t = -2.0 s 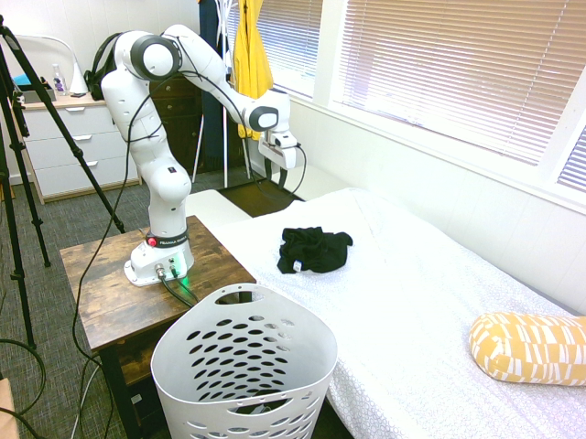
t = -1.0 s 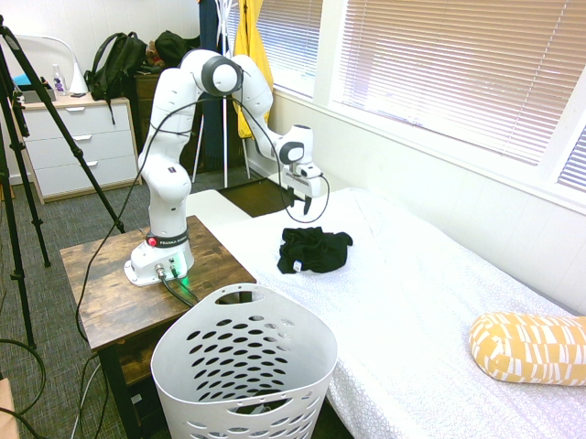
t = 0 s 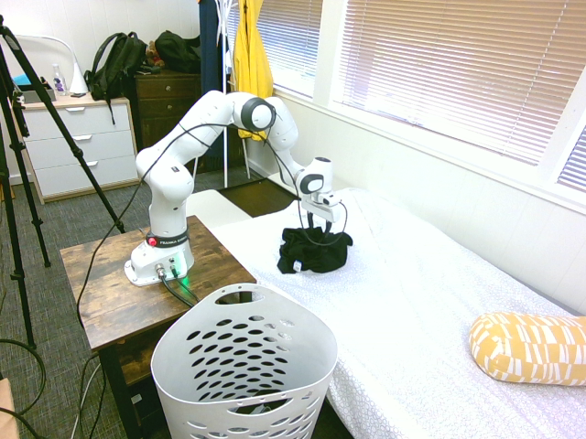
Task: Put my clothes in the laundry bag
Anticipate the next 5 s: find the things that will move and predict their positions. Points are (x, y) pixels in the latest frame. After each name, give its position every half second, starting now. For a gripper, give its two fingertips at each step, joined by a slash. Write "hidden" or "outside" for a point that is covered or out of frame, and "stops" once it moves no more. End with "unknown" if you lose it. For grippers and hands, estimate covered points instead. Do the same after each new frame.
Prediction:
black shorts: (314, 250) (314, 250) (314, 250) (313, 250) (313, 251) (313, 251) (313, 251) (313, 250) (314, 246) (316, 229) (321, 198)
gripper: (326, 235)/(313, 228) (330, 242)/(317, 234) (332, 247)/(319, 239) (324, 252)/(312, 242) (318, 252)/(306, 241) (317, 250)/(308, 241) (315, 247)/(311, 243) (314, 245)/(313, 244) (319, 223)/(319, 222) (321, 195)/(321, 195) (328, 157)/(328, 156)

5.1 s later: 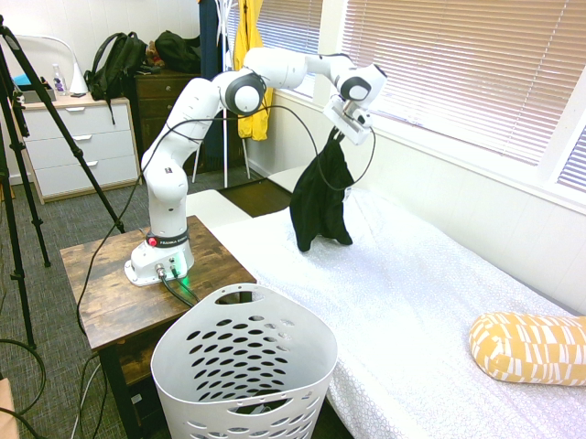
black shorts: (321, 194) (323, 187) (309, 189) (297, 205) (280, 224) (266, 241) (266, 261) (264, 305) (262, 321) (260, 329) (258, 337)
gripper: (329, 151)/(329, 151) (336, 120)/(335, 120) (324, 119)/(323, 119) (313, 121)/(313, 121) (287, 147)/(287, 146) (270, 162)/(270, 161) (273, 201)/(273, 201) (274, 278)/(275, 278) (269, 328)/(270, 327) (264, 345)/(266, 344) (263, 349)/(271, 340)

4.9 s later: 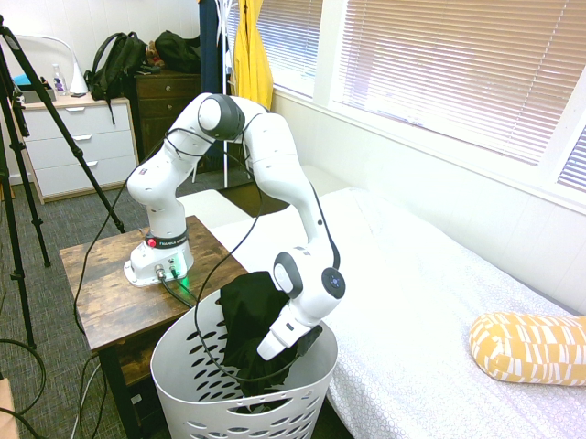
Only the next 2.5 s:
black shorts: (258, 337) (258, 339) (259, 357) (258, 394) stops
gripper: (263, 348)/(271, 341) (258, 353)/(272, 338) (255, 347)/(267, 335) (269, 334)/(279, 321) (309, 275)/(308, 259) (326, 224)/(317, 211)

